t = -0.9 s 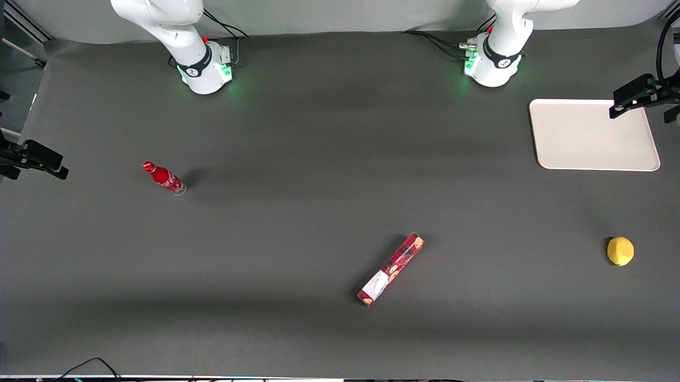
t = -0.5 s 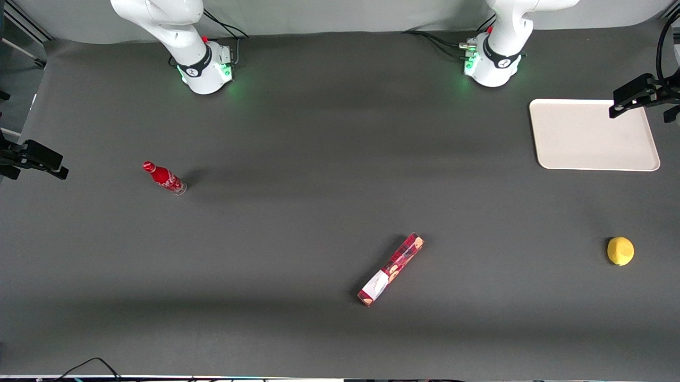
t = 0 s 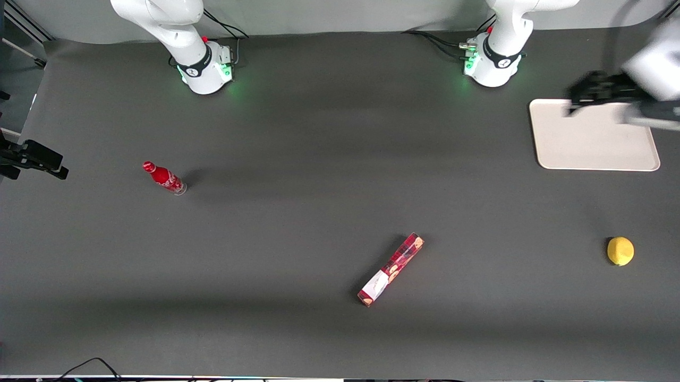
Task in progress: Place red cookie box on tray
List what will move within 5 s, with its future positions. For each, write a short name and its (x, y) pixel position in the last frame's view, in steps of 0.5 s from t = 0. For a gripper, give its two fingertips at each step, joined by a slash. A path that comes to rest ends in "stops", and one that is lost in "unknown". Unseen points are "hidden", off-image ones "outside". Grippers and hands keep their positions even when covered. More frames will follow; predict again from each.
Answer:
red cookie box: (391, 270) (391, 270) (391, 270) (391, 270) (391, 270) (390, 270) (399, 271) (429, 260) (524, 212) (655, 143) (664, 134)
gripper: (568, 114)/(618, 119) (437, 160)/(475, 173) (401, 218)/(433, 230) (387, 243)/(418, 255) (384, 258)/(413, 270) (386, 264)/(407, 270) (395, 270)/(400, 271) (417, 261)/(420, 262) (511, 209)/(516, 209) (658, 136)/(664, 135) outside

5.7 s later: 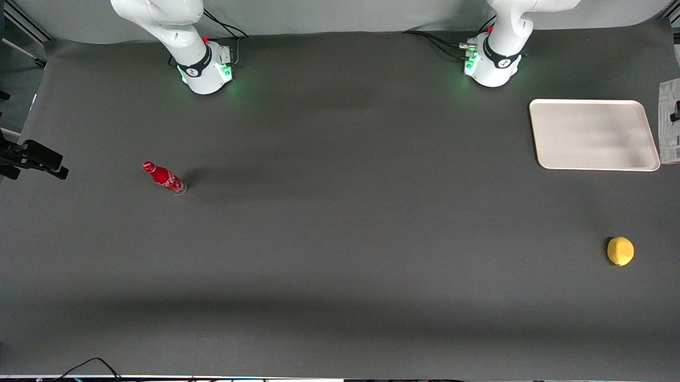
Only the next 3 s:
red cookie box: (676, 120) (666, 118) (657, 115) (638, 121) stops
gripper: (674, 118)/(678, 118) (660, 112)/(663, 112) (654, 107)/(658, 107) (646, 114)/(668, 115) outside outside (666, 118)/outside

